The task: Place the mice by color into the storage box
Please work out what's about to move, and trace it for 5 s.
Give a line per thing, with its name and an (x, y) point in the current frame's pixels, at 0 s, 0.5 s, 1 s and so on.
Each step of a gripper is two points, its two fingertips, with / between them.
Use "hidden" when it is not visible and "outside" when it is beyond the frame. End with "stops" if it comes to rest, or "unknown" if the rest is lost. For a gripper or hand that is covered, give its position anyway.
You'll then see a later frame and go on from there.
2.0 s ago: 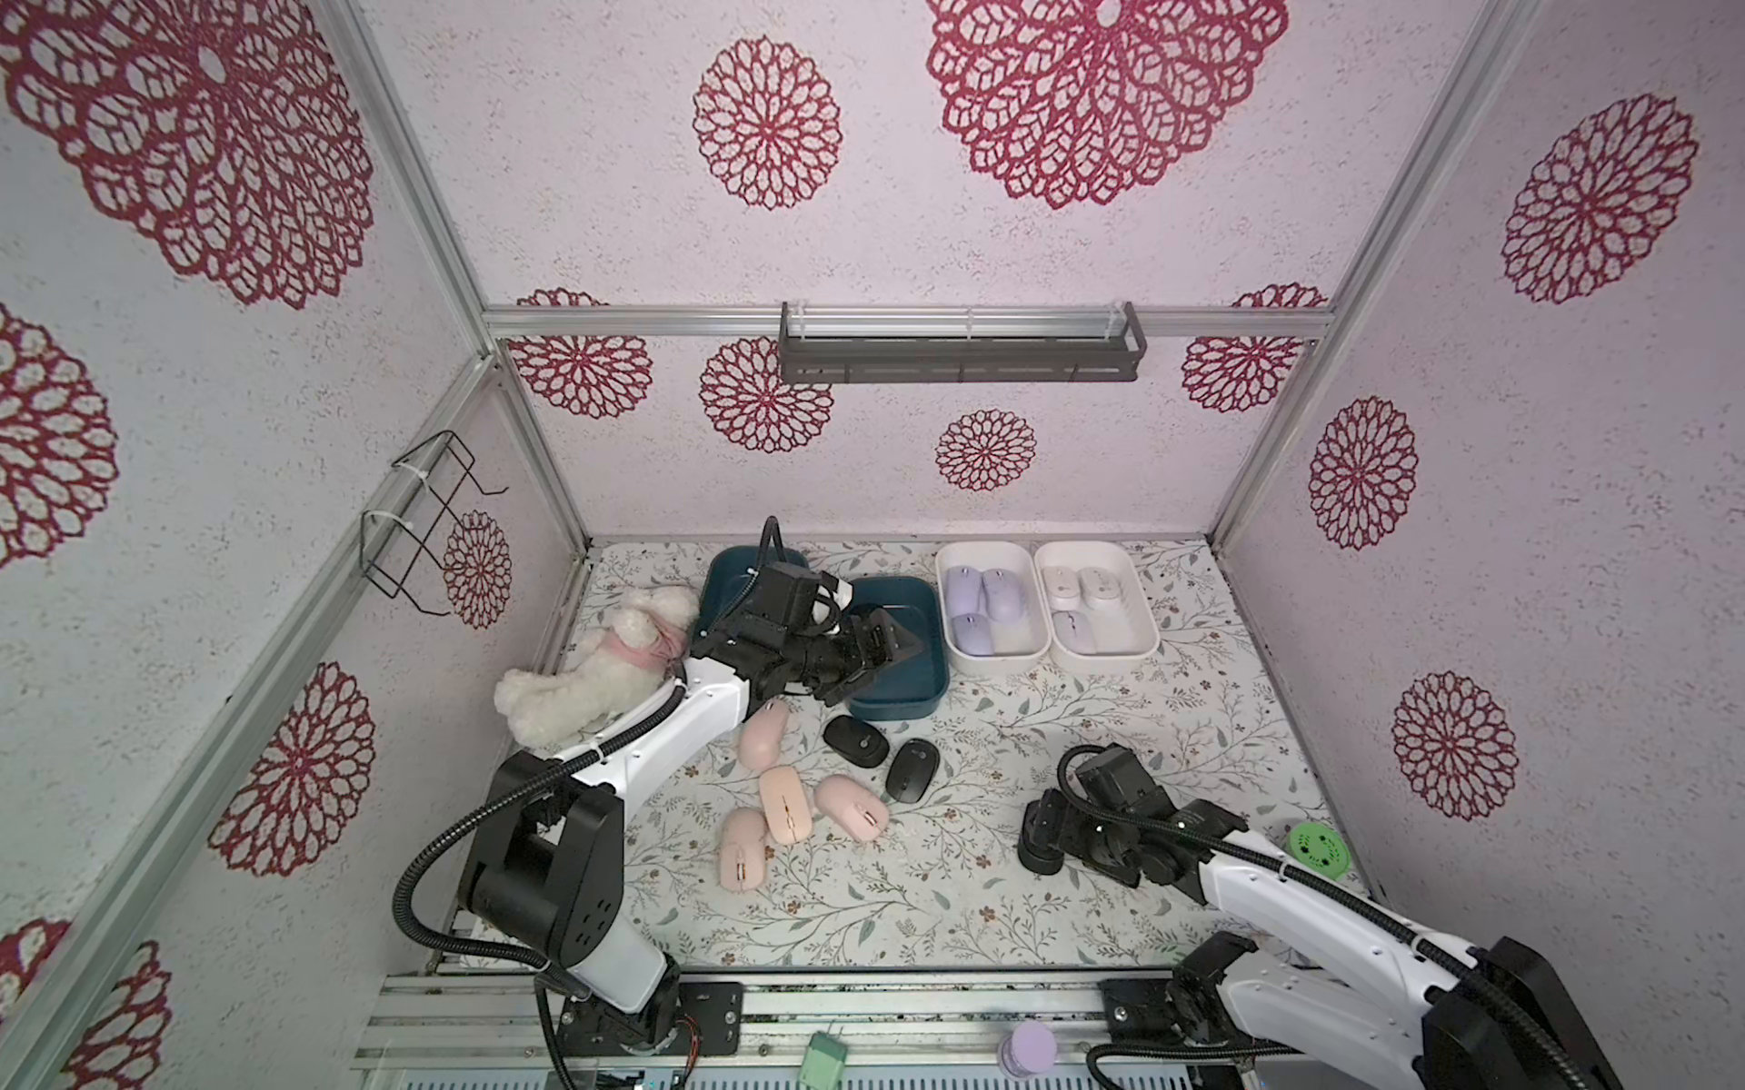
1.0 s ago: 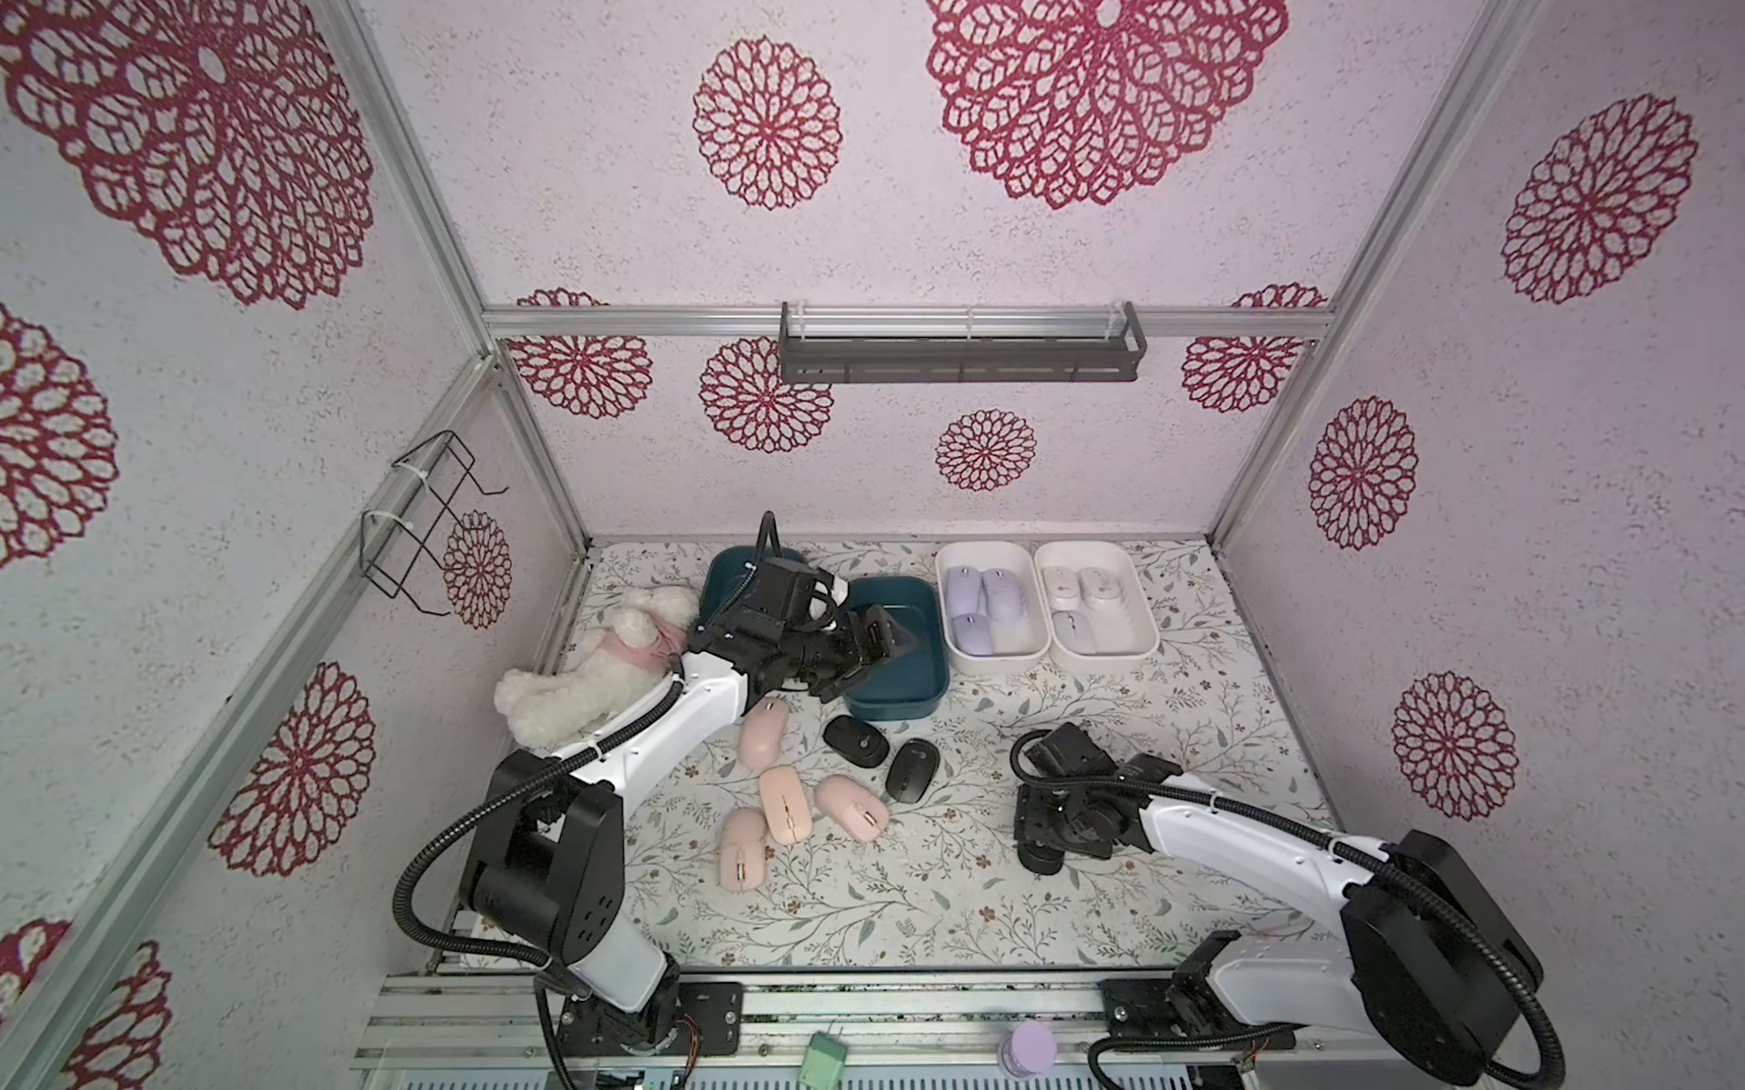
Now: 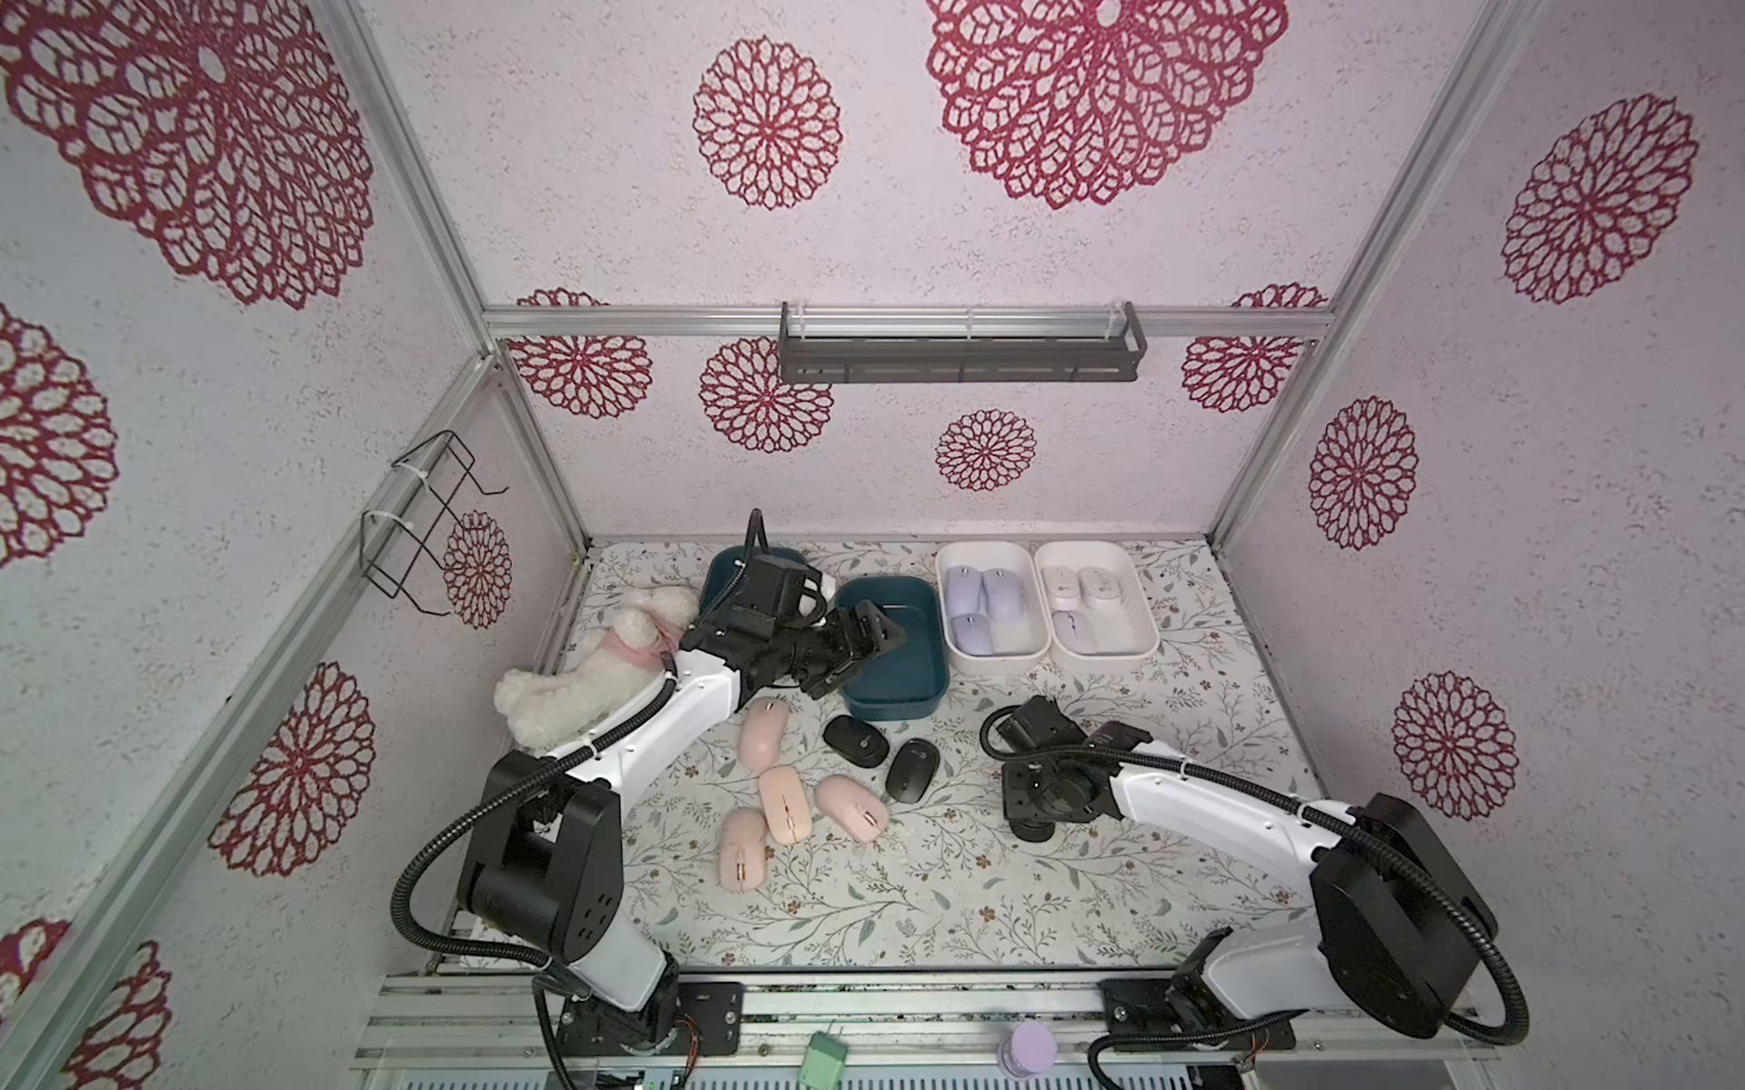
black mouse: (1028, 804) (998, 741) (933, 665) hidden hidden hidden (903, 629) stops
robot's left gripper: (859, 670)/(904, 636) (811, 643)/(853, 605) (786, 635)/(826, 594) (787, 635)/(827, 594) (788, 635)/(828, 592) (785, 634)/(825, 592) (785, 628)/(825, 587) (821, 651)/(864, 614) (799, 641)/(841, 601) stops
robot's right gripper: (1007, 799)/(1048, 800) (974, 732)/(1015, 730) (911, 652)/(948, 648) (886, 618)/(920, 616) (879, 613)/(920, 612) (868, 593)/(912, 589) (932, 692)/(982, 682) (953, 749)/(1003, 744) (927, 749)/(977, 745) (913, 743)/(965, 739) (896, 743)/(949, 738)

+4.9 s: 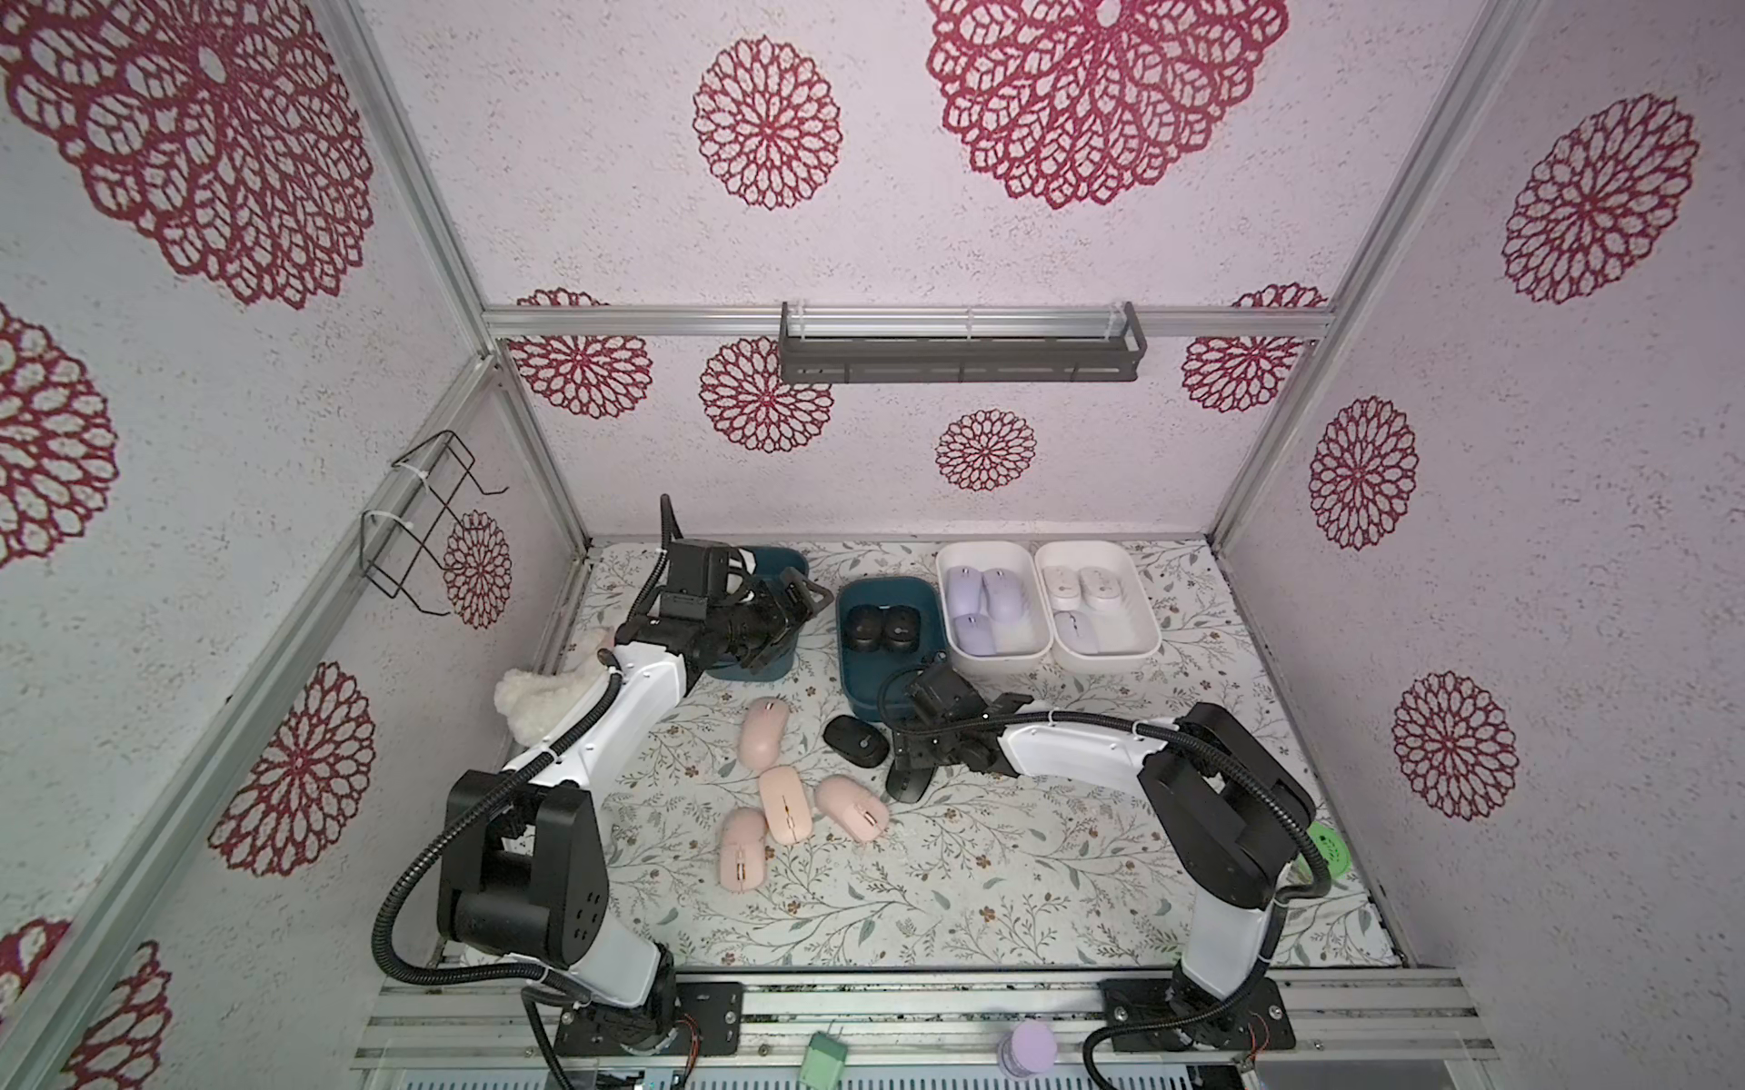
black mouse: (913, 768) (952, 796) (970, 813) (975, 819) (998, 798) (987, 764) (954, 711) (885, 664) (869, 674) stops
robot's right gripper: (897, 741)/(950, 736) (943, 763)/(998, 758) (996, 801)/(1044, 793) (966, 835)/(1022, 803) (985, 798)/(1038, 779) (985, 805)/(1025, 797) (932, 709)/(971, 703) (863, 655)/(899, 652) (851, 668)/(891, 668) (846, 669)/(886, 674) (855, 642)/(893, 646)

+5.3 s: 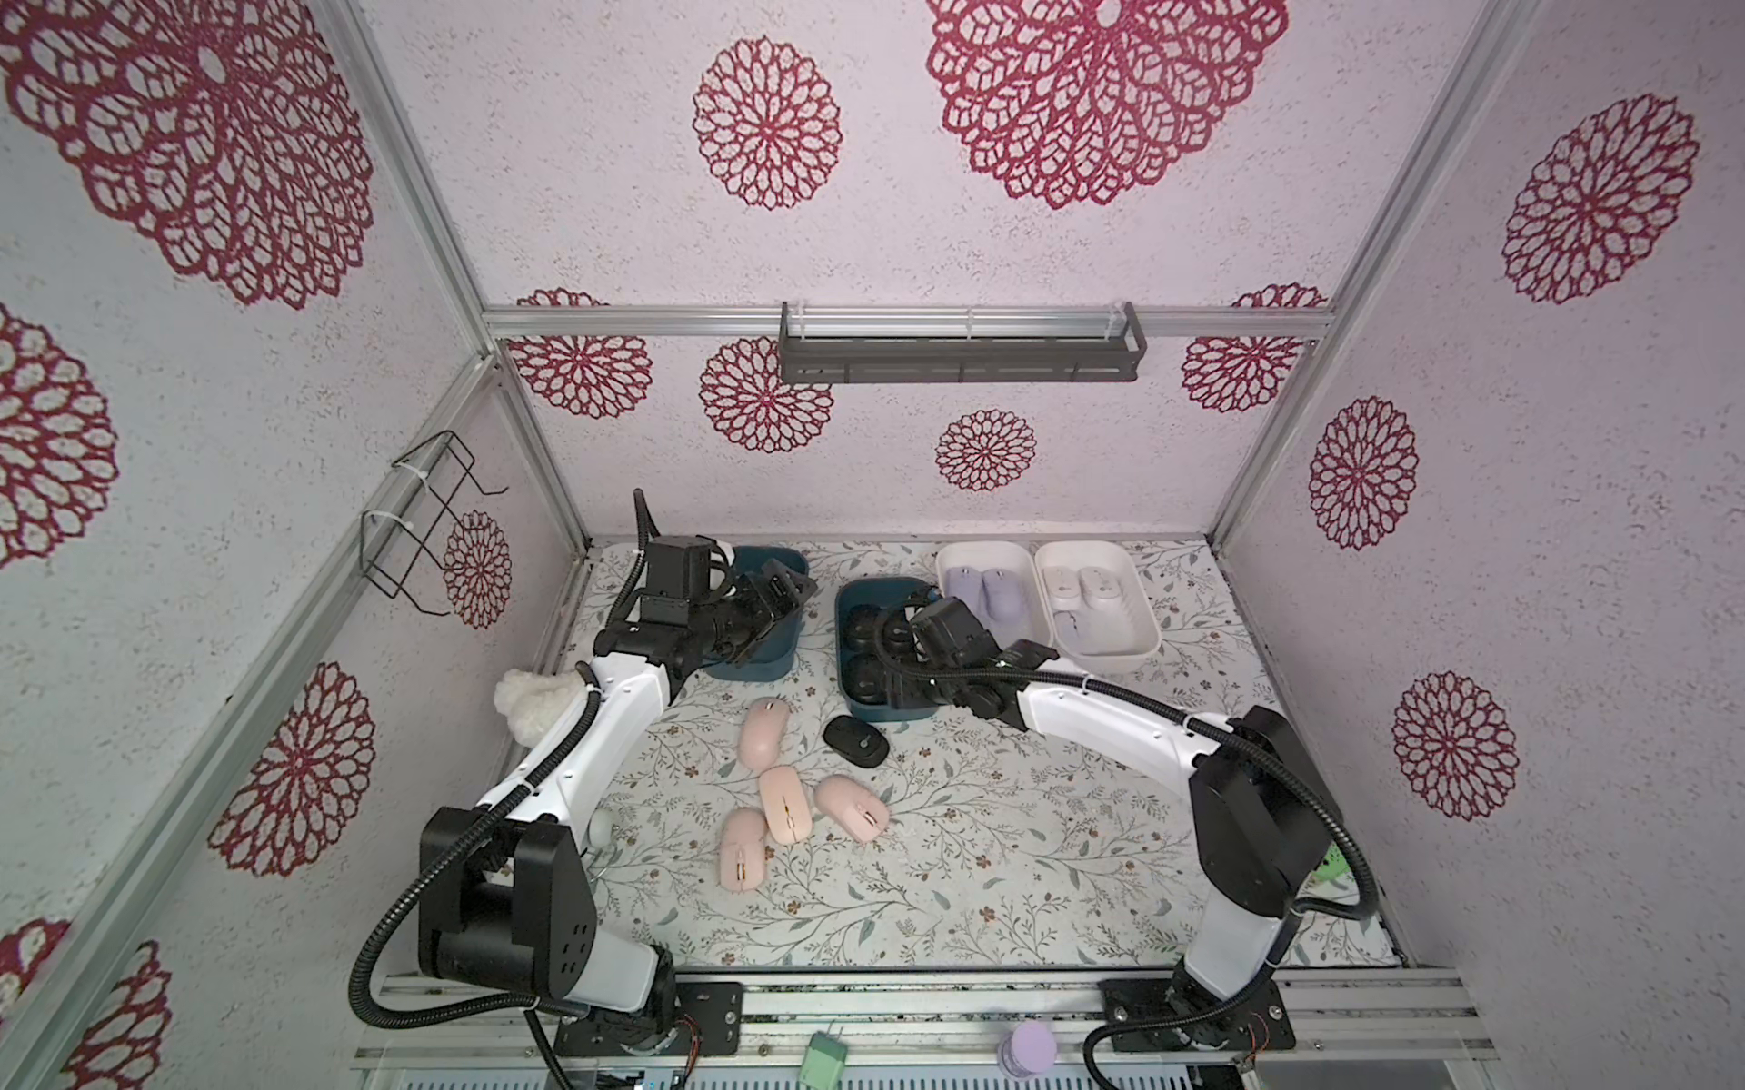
black mouse: (856, 741) (856, 741) (856, 741) (856, 741) (858, 737) (860, 732) (862, 728) (889, 657) (900, 668) stops
robot's right gripper: (883, 676)/(924, 672) (921, 731)/(965, 721) (909, 739)/(952, 726) (864, 758)/(908, 738) (836, 749)/(880, 724) (840, 750)/(873, 731) (849, 734)/(882, 717) (870, 644)/(906, 640) (880, 655)/(916, 654) stops

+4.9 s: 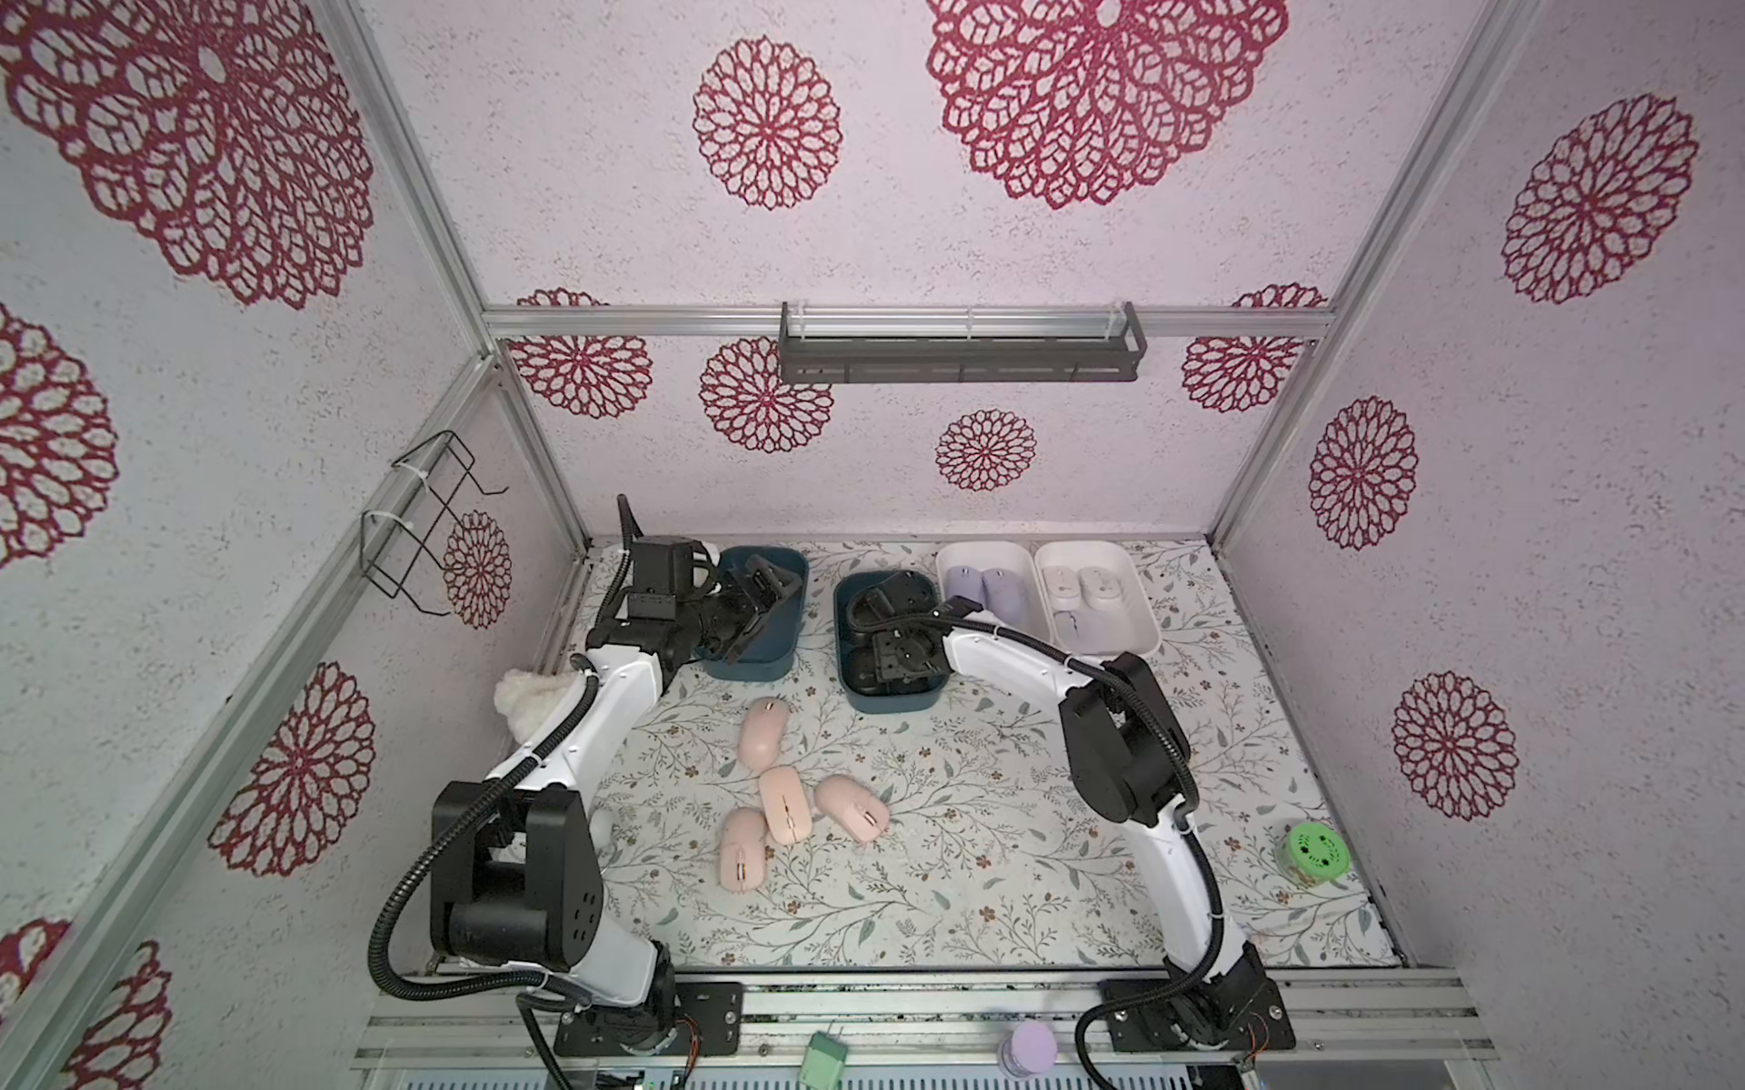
teal storage box: (753, 613) (753, 613) (753, 613) (753, 613) (753, 613) (753, 613) (748, 616) (742, 610) (774, 555) (863, 582) (978, 693)
robot's left gripper: (764, 625)/(799, 580) (763, 625)/(798, 580) (760, 629)/(797, 584) (758, 632)/(796, 588) (741, 628)/(782, 586) (763, 622)/(794, 607) (781, 652)/(799, 649) (786, 646)/(793, 646) (814, 595)/(821, 595) (938, 651)/(947, 654) (1011, 765)/(1019, 767)
robot's right gripper: (886, 655)/(927, 651) (912, 652)/(950, 645) (856, 718)/(890, 708) (846, 682)/(878, 677) (847, 674)/(881, 667) (965, 711)/(1003, 705) (996, 721)/(1034, 717) (999, 725)/(1037, 720) (998, 720)/(1036, 715) (1074, 683)/(1121, 692) (1134, 677)/(1182, 696)

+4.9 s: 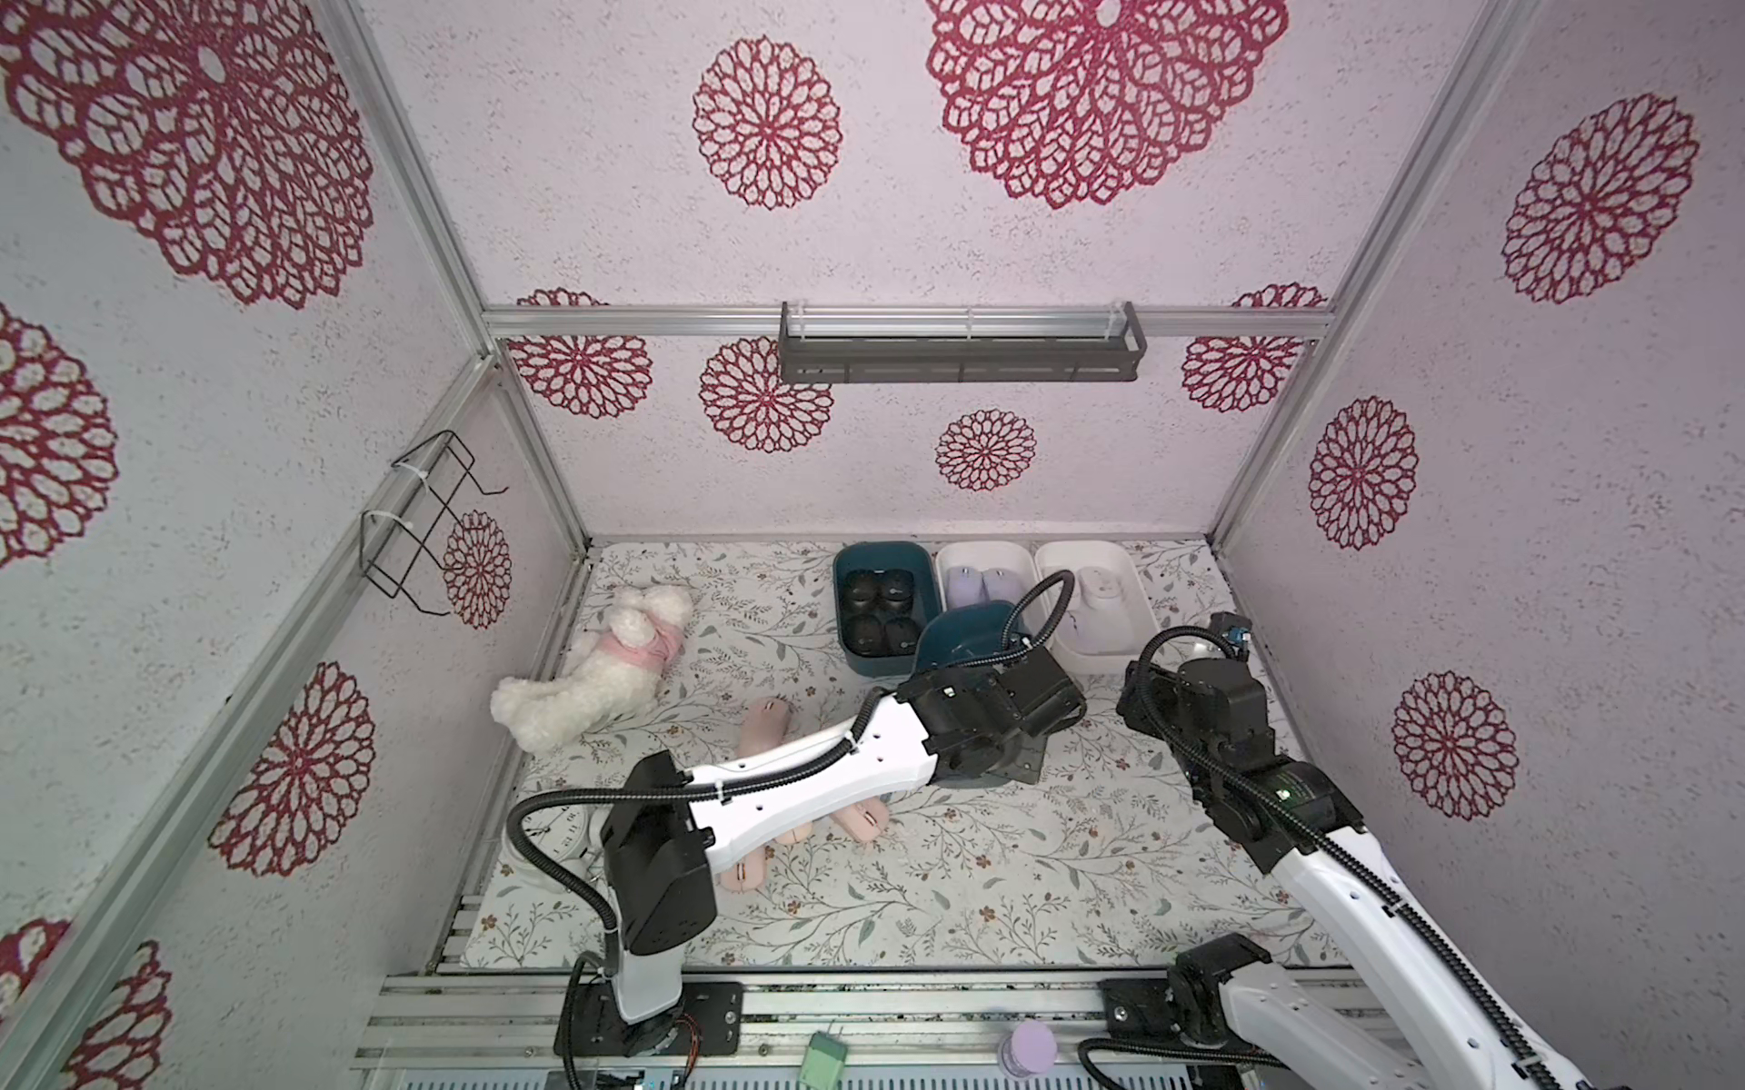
teal storage box: (976, 670) (982, 755) (982, 755) (979, 755) (984, 768) stops
robot's left gripper: (1004, 741)/(1013, 744) (1013, 786)/(1052, 796) (905, 659)/(981, 664) (782, 580)/(855, 574) (778, 594)/(851, 591) (771, 594)/(844, 589) (675, 598)/(741, 565) (666, 600)/(729, 563) (674, 599)/(736, 562) stops
robot's right gripper: (1131, 665)/(1179, 684) (1134, 692)/(1182, 710) (1069, 720)/(1104, 729) (1035, 741)/(1058, 745) (1037, 746)/(1041, 746) (1018, 738)/(1040, 737) (880, 730)/(914, 715) (826, 816)/(867, 777) (870, 814)/(905, 775) (878, 762)/(910, 727) (826, 715)/(874, 683)

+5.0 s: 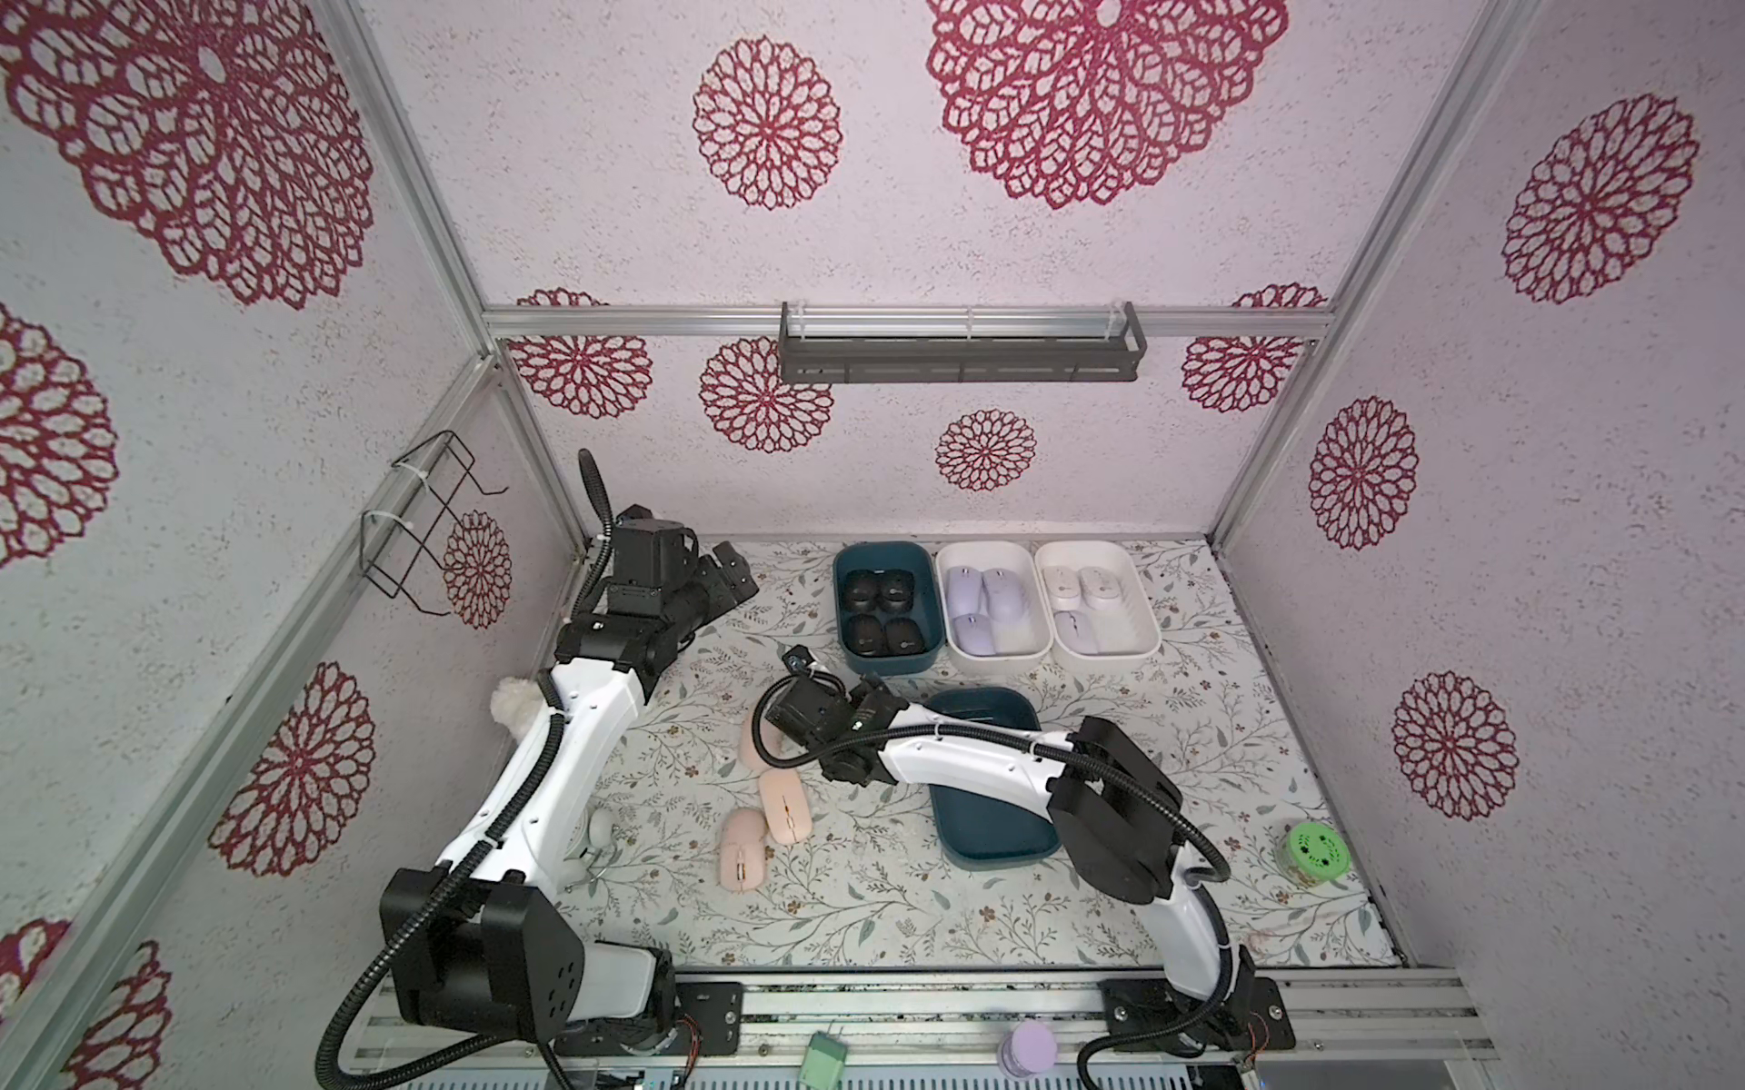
pink mouse: hidden hidden hidden hidden (874, 769) (871, 771) (870, 769) (966, 749) (981, 766) stops
robot's left gripper: (683, 600)/(743, 563) (683, 607)/(743, 570) (695, 611)/(753, 575) (695, 613)/(753, 576) (699, 613)/(756, 577) (700, 614)/(757, 578) (699, 614)/(756, 577) (800, 625)/(859, 601) (846, 656)/(904, 637) (835, 650)/(895, 632) (828, 648)/(888, 630)
robot's right gripper: (826, 715)/(874, 683) (834, 735)/(881, 705) (858, 758)/(905, 726) (853, 728)/(908, 711) (851, 741)/(902, 731) (842, 750)/(886, 742) (841, 748)/(875, 737) (937, 701)/(976, 697) (961, 748)/(997, 747) (946, 739)/(982, 739) (944, 729)/(988, 730)

